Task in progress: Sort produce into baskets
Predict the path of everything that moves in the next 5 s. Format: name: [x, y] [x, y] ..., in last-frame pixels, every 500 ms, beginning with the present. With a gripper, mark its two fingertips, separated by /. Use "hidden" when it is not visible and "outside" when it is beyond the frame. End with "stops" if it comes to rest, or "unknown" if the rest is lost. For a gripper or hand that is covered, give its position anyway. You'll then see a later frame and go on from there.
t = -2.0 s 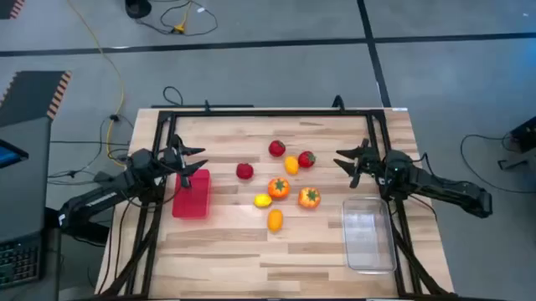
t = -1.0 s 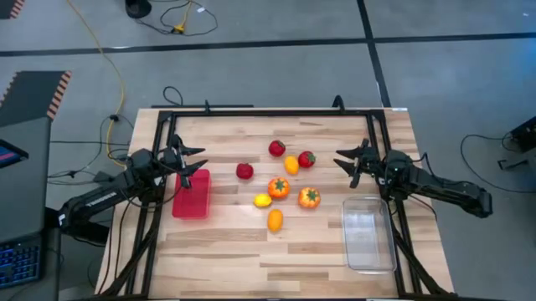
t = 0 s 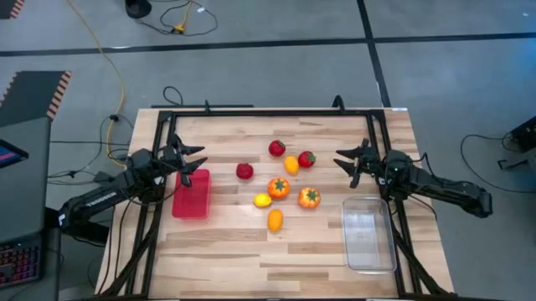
robot's left gripper: [205, 149]/[207, 158] [199, 138]/[205, 149] [199, 138]/[204, 149] [213, 131]/[219, 144] [241, 145]/[242, 160] [247, 160]/[246, 175] [245, 165]/[244, 180] [244, 167]/[244, 179] [240, 166]/[238, 179] [210, 170]/[209, 184] [190, 173]/[192, 188]

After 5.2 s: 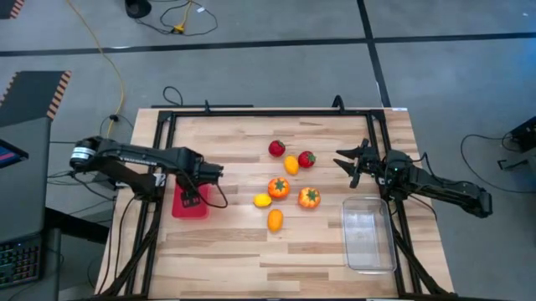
robot's left gripper: [188, 180]/[190, 193] [180, 182]/[183, 195] [180, 181]/[184, 197] [180, 180]/[184, 199] [182, 178]/[188, 197] [200, 168]/[206, 187] [207, 163]/[214, 182] stops
robot's right gripper: [333, 159]/[336, 152] [333, 159]/[336, 151] [333, 160]/[337, 150] [332, 163]/[338, 147] [336, 158]/[340, 144] [327, 148]/[332, 134] [290, 159]/[298, 145] [278, 164]/[288, 150] [283, 164]/[295, 151] [286, 168]/[298, 156] [288, 169]/[296, 159]

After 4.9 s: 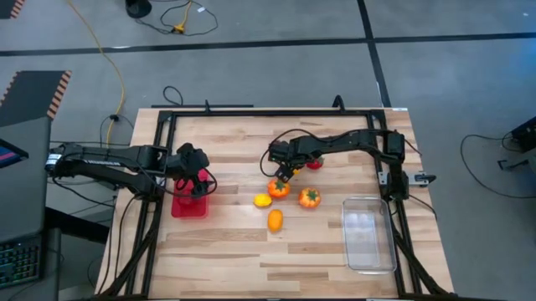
yellow-orange mango: [294, 166] hidden hidden hidden hidden hidden hidden hidden hidden hidden [363, 225]
robot's left gripper: [207, 163]/[214, 182] [207, 163]/[214, 182] [207, 163]/[214, 182] [207, 163]/[214, 182] [207, 163]/[214, 182] [207, 163]/[214, 182] [207, 163]/[214, 182] [216, 163]/[221, 182] [239, 173]/[240, 194] [253, 185]/[252, 206] [260, 188]/[260, 208]
robot's right gripper: [287, 169]/[297, 159] [293, 170]/[301, 159] [306, 182]/[313, 169] [336, 214]/[342, 199] [359, 236]/[366, 221] [363, 241]/[369, 226] [361, 244]/[368, 226] [362, 245]/[368, 225] [352, 236]/[357, 216] [320, 238]/[322, 218] [295, 237]/[297, 218]

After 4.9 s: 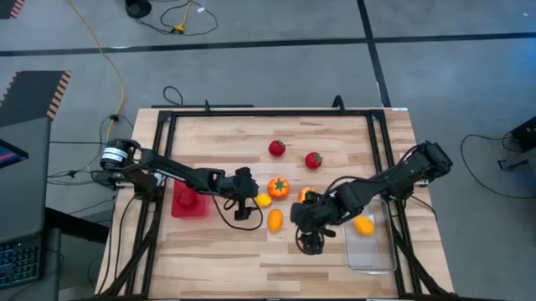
yellow lemon: [262, 200] [262, 200] [262, 200] [263, 199] [263, 198] [262, 190] [262, 191] [262, 192] [262, 194] [259, 200] [248, 179]
robot's left gripper: [259, 188]/[259, 208] [261, 189]/[260, 209] [263, 191]/[262, 208] [263, 194]/[262, 204] [263, 194]/[263, 204] [260, 185]/[259, 195] [261, 186]/[259, 196] [262, 186]/[260, 196] [262, 186]/[259, 197] [262, 183]/[259, 198] [252, 177]/[251, 192]
robot's right gripper: [298, 239]/[299, 220] [288, 226]/[292, 207] [285, 219]/[289, 201] [283, 214]/[288, 197] [282, 215]/[281, 195] [270, 209]/[265, 189] [265, 201]/[261, 182] [264, 200]/[261, 184] [264, 200]/[261, 184] [265, 203]/[261, 187] [270, 197]/[271, 180]

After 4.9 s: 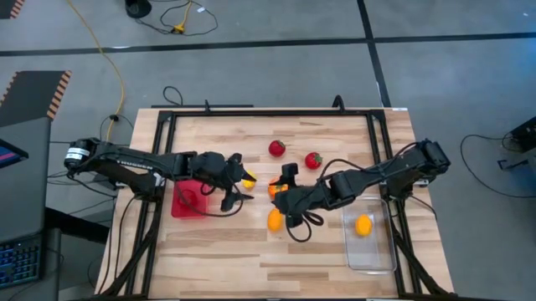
yellow lemon: [248, 179] [249, 178] [249, 178] [251, 178] [255, 176] [267, 182] [273, 182] [278, 182] [281, 182] [281, 182] [297, 186]
robot's left gripper: [256, 181]/[254, 196] [243, 166]/[245, 181] [249, 169]/[246, 182] [251, 171]/[249, 184] [255, 173]/[254, 182] [266, 177]/[264, 187] [274, 176]/[272, 186] [280, 176]/[279, 187] [280, 178]/[278, 190] [281, 177]/[279, 192] [266, 174]/[263, 190]
robot's right gripper: [272, 200]/[271, 183] [268, 184]/[271, 167] [268, 188]/[270, 172] [268, 189]/[270, 172] [268, 189]/[270, 172] [289, 182]/[294, 166] [295, 185]/[301, 175] [279, 187]/[285, 179] [276, 187]/[281, 180] [276, 187]/[280, 181] [292, 186]/[296, 180]

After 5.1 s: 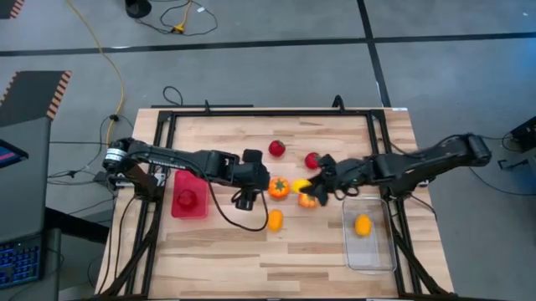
yellow lemon: [301, 186] [346, 209] [355, 221] [355, 221] [355, 223] [353, 232] [364, 255] stops
robot's left gripper: [263, 174]/[260, 190] [263, 175]/[260, 191] [263, 175]/[260, 191] [263, 179]/[260, 195] [265, 182]/[261, 197] [265, 182]/[261, 197] [269, 178]/[267, 194] [269, 177]/[267, 193] [271, 178]/[267, 201] [276, 175]/[272, 196] [277, 173]/[277, 194]
robot's right gripper: [300, 190]/[303, 183] [344, 213]/[349, 207] [355, 224]/[360, 218] [355, 225]/[360, 218] [355, 225]/[360, 218] [354, 226]/[361, 217] [353, 226]/[360, 217] [353, 226]/[360, 217] [350, 223]/[357, 214] [346, 220]/[354, 212] [344, 222]/[353, 213]

